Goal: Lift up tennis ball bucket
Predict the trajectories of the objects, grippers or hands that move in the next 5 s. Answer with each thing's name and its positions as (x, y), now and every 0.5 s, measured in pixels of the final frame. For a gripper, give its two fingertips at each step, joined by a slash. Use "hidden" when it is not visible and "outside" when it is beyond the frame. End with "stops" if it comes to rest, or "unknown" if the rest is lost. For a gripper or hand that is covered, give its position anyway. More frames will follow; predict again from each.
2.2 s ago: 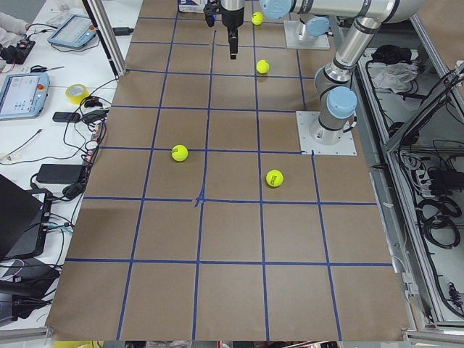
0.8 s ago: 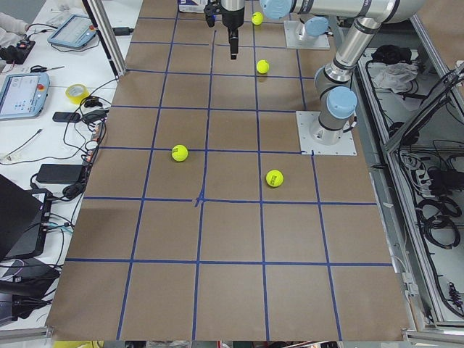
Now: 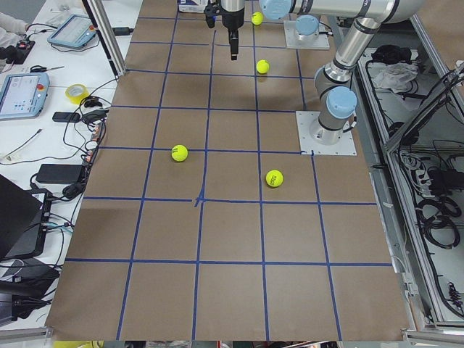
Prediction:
white and blue tennis ball can: (194, 6) (194, 6) (194, 6) (194, 6) (194, 5) (193, 3) (191, 3) (185, 12) (181, 36) (179, 58) (183, 69)
robot's left gripper: (234, 61)/(232, 45) (234, 61)/(232, 45) (235, 60)/(233, 45) (235, 61)/(233, 46) (234, 62)/(232, 47) (234, 62)/(232, 47) (233, 63)/(231, 48) (233, 65)/(230, 50) (235, 74)/(232, 60) (233, 88)/(229, 72) (232, 91)/(228, 74)
robot's right gripper: outside outside (197, 4)/outside (197, 12)/(197, 3) (197, 15)/(198, 7) (197, 13)/(197, 7) (195, 11)/(194, 5) (189, 21)/(187, 16) (187, 45)/(182, 39) (188, 67)/(179, 61) (191, 83)/(179, 78)

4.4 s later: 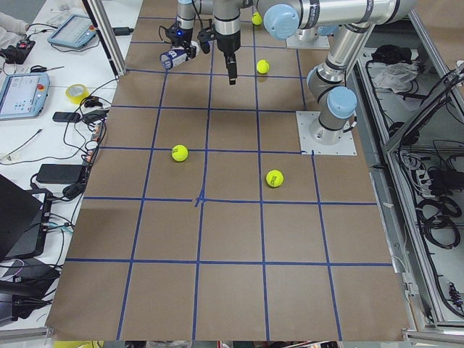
white and blue tennis ball can: (178, 56) (182, 67) (185, 78) (187, 84) stops
robot's left gripper: (233, 85)/(229, 70) (232, 92)/(228, 75) (234, 89)/(229, 72) (234, 88)/(229, 71) (233, 87)/(229, 70) (233, 88)/(229, 70) (230, 87)/(226, 69) (210, 89)/(209, 70) (191, 93)/(192, 72) (183, 94)/(185, 74) (180, 97)/(182, 78)
robot's right gripper: (187, 63)/(178, 57) (191, 81)/(179, 76) (192, 87)/(180, 83) (195, 88)/(181, 84) (196, 87)/(181, 83) (197, 78)/(180, 73) (192, 39)/(176, 30) (194, 2)/outside outside outside outside

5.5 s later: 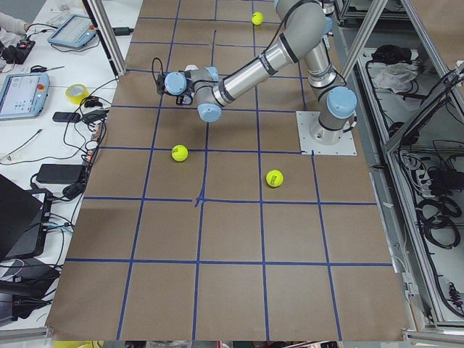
white and blue tennis ball can: (188, 85) (188, 85) (188, 85) (186, 85) (181, 82) (176, 79) (176, 76) (176, 73) (177, 73) (180, 75) (182, 76)
robot's left gripper: (181, 99)/(183, 80) (184, 98)/(185, 80) (185, 98)/(186, 82) (184, 90)/(184, 88) (176, 81)/(176, 79) (171, 70)/(171, 70) (171, 64)/(171, 64) (173, 60)/(173, 60) (177, 63)/(177, 63) (179, 65)/(179, 61) (179, 62)/(180, 48)

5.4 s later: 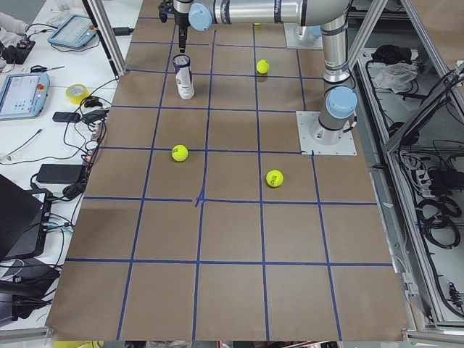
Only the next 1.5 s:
robot's left gripper: (182, 54)/(183, 40) (193, 50)/(194, 36) (209, 54)/(210, 39) (213, 62)/(214, 47)

